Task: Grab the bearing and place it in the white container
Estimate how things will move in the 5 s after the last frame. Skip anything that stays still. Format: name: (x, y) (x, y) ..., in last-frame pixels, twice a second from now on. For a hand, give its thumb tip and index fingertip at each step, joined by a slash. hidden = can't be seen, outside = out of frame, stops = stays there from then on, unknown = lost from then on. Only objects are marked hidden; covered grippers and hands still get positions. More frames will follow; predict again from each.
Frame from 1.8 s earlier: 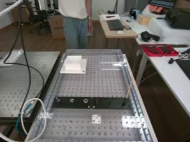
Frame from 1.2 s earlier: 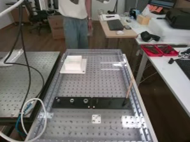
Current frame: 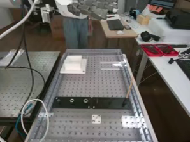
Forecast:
five-fingered robot hand: (89, 17)/(110, 11) (91, 34)/(109, 25) (86, 55)/(103, 47) (82, 76)/(97, 69) (81, 91)/(93, 87) (82, 96)/(91, 94) (82, 97)/(91, 95) (83, 99)/(91, 96) (82, 100)/(90, 97) (83, 100)/(90, 98) (83, 100)/(91, 99)
human hand, black glove on the left: outside outside outside (73, 10)/(78, 9) (73, 13)/(78, 13) (74, 16)/(78, 16) (75, 18)/(80, 18) (75, 19)/(80, 20) (76, 21)/(79, 21) stops
human hand, bare on the right: (89, 28)/(90, 32) outside outside (82, 29)/(83, 32) (80, 30)/(82, 33) stops

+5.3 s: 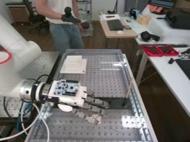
five-fingered robot hand: (83, 101)/(91, 100) (83, 101)/(90, 101) (83, 101)/(89, 101) (83, 101)/(89, 101) (84, 101)/(88, 101) (84, 101)/(88, 101) (84, 101)/(88, 101) (84, 101)/(88, 101) (84, 100)/(89, 100) (84, 98)/(89, 97) (85, 87)/(89, 86)
human hand, black glove on the left: (77, 22)/(80, 22) (77, 22)/(80, 23) (77, 23)/(80, 23) (77, 23)/(80, 23) (78, 23)/(81, 23) (78, 23)/(81, 23) (78, 23)/(80, 23) (78, 23)/(80, 23) (78, 21)/(81, 22) (78, 19)/(81, 20) (77, 13)/(80, 14)

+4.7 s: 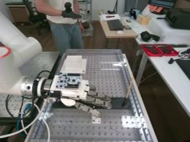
five-fingered robot hand: (85, 94)/(90, 94) (84, 82)/(89, 81) (85, 70)/(90, 69) (81, 66)/(85, 65) (76, 61)/(80, 61) (72, 57)/(75, 56) (72, 59)/(77, 58) (71, 60)/(80, 56) (77, 48)/(91, 43) (84, 36)/(103, 29) (88, 29)/(111, 21)
human hand, black glove on the left: (78, 17)/(81, 17) (77, 11)/(80, 11) (76, 7)/(79, 7) (74, 7)/(76, 7) (71, 7)/(74, 7) (69, 7)/(72, 7) (69, 8)/(72, 8) (68, 6)/(72, 6) outside outside outside
human hand, bare on the right: (80, 30)/(83, 32) (83, 29)/(85, 32) (87, 26)/(88, 30) (84, 26)/(86, 29) (81, 26)/(83, 29) (78, 25)/(80, 28) (79, 25)/(80, 28) (79, 25)/(81, 28) (94, 25)/(98, 26) (108, 24)/(114, 25) (107, 24)/(114, 25)

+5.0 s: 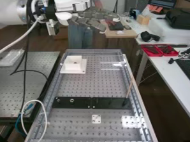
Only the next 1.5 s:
five-fingered robot hand: (88, 29)/(111, 21) (90, 30)/(114, 22) (90, 31)/(115, 22) (86, 30)/(109, 21)

